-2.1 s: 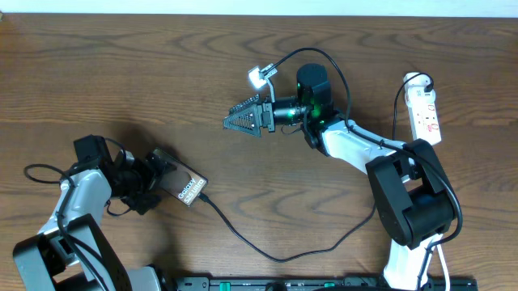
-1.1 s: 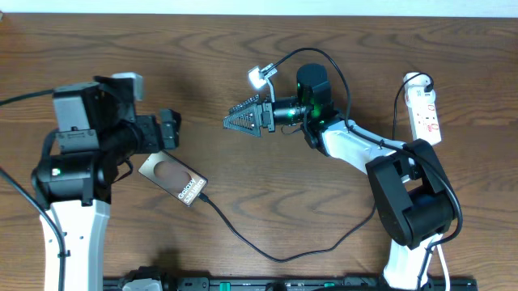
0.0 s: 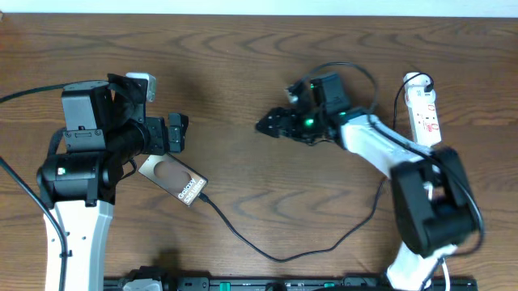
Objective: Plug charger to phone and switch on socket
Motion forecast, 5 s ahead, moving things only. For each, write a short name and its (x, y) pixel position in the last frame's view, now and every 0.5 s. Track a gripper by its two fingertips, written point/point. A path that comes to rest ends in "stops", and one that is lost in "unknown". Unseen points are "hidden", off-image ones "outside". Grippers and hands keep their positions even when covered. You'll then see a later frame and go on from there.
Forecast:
robot's right gripper: (259, 127)/(283, 133) (334, 108)/(376, 115) (428, 95)/(468, 114) (420, 114)/(443, 132) (426, 105)/(451, 122) (432, 84)/(460, 98) (411, 97)/(432, 106) (406, 98)/(431, 104) stops

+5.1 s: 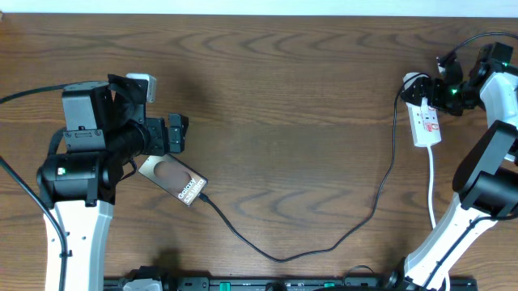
robot's left gripper: (142, 116)/(186, 120) (142, 116)/(186, 120) (142, 116)/(186, 120) (142, 116)/(186, 120) (142, 116)/(186, 120) (142, 116)/(186, 120) (142, 116)/(186, 120) (141, 116)/(185, 120) (116, 133)/(173, 145) (98, 173)/(164, 190) (113, 174)/(173, 188)
robot's right gripper: (402, 97)/(429, 105) (401, 96)/(429, 105) (400, 97)/(427, 105) (400, 101)/(428, 113) (443, 91)/(479, 111) (463, 75)/(502, 100) stops

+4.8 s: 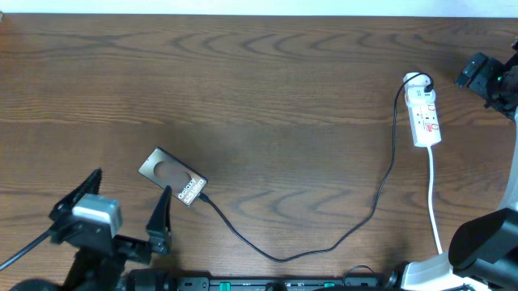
robot's left gripper: (107, 171)/(169, 186) (115, 169)/(175, 183) (117, 152)/(177, 167) (122, 158)/(181, 170) (143, 151)/(190, 165) (152, 161)/(195, 173) (123, 169)/(165, 163) (117, 170)/(161, 163) stops

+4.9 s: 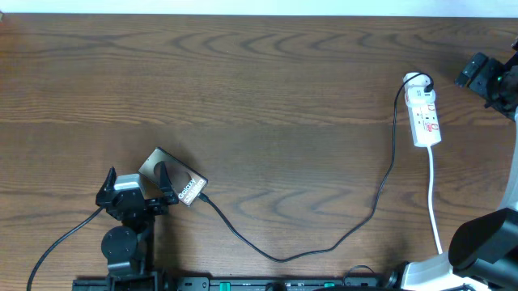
robot's right gripper: (463, 75)/(502, 100) (463, 75)/(502, 100) (468, 69)/(509, 95) outside outside (427, 137)/(473, 146) (407, 156)/(447, 170) (398, 161)/(441, 172) (377, 166)/(423, 165) stops

